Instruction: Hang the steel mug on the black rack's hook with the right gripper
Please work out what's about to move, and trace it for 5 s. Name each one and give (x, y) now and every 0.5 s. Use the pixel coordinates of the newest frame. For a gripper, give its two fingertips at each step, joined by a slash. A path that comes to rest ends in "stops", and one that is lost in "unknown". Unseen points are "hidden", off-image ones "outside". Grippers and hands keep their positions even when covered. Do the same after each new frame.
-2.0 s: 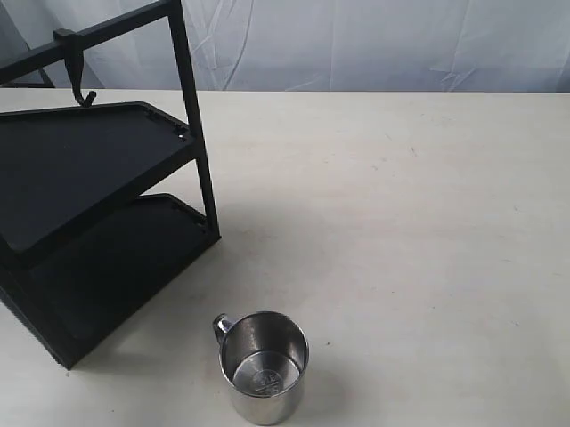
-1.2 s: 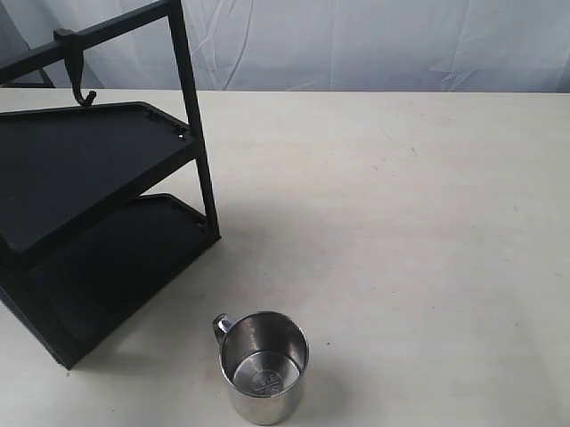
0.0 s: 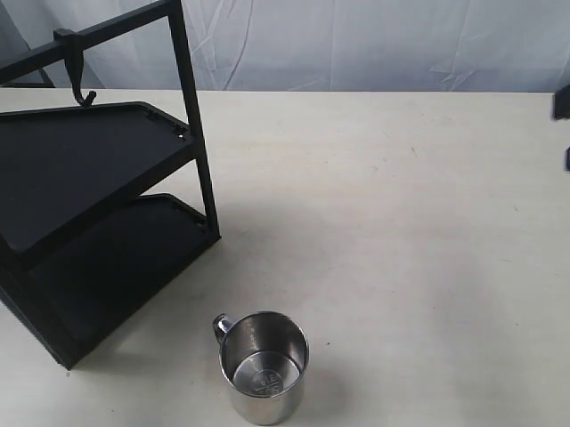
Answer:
steel mug: (263, 366) (263, 366) (263, 366) (261, 368) (255, 375) (242, 347) (212, 224) (216, 144) (204, 115) (180, 120) (157, 125)
robot's right gripper: (563, 164)/(563, 164) (350, 271)/(390, 255) (291, 311)/(334, 290) (267, 360)/(311, 333) (289, 360)/(293, 357) (269, 328)/(272, 326) (253, 210)/(256, 209) (255, 131)/(258, 131) (244, 111)/(247, 110) (281, 124)/(285, 123) (227, 152)/(230, 151)

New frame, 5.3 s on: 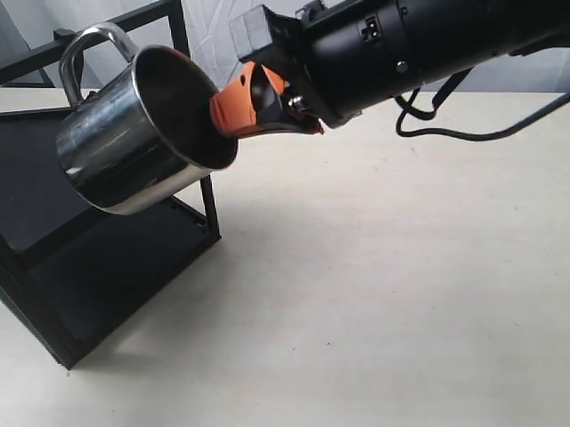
steel mug: (142, 128) (128, 131) (122, 135) (122, 138) (122, 142) (126, 159) (127, 163) (123, 159) (131, 153) (137, 150) (137, 149)
robot's right gripper: (205, 127)/(208, 128) (163, 166)/(165, 167) (184, 149)/(186, 150) (182, 150)/(183, 151) (174, 153)/(176, 155) (175, 171)/(176, 173) (175, 177)/(176, 179) (172, 175)/(187, 192) (219, 153)/(232, 170) (325, 115)/(325, 115) (464, 73)/(464, 73)

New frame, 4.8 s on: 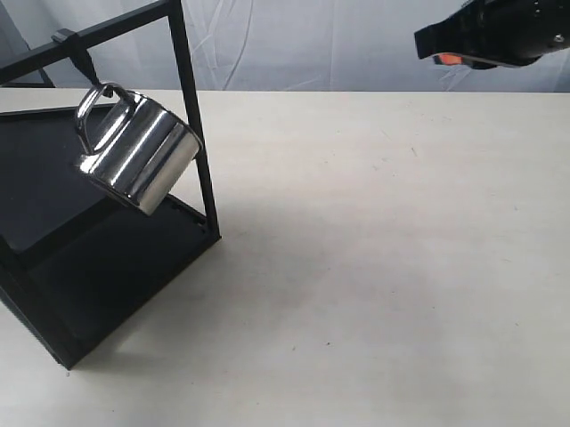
robot's right gripper: (439, 53)/(439, 53) (471, 104)/(471, 104) (468, 98)/(468, 98) (505, 51)/(505, 51) outside outside outside outside stops

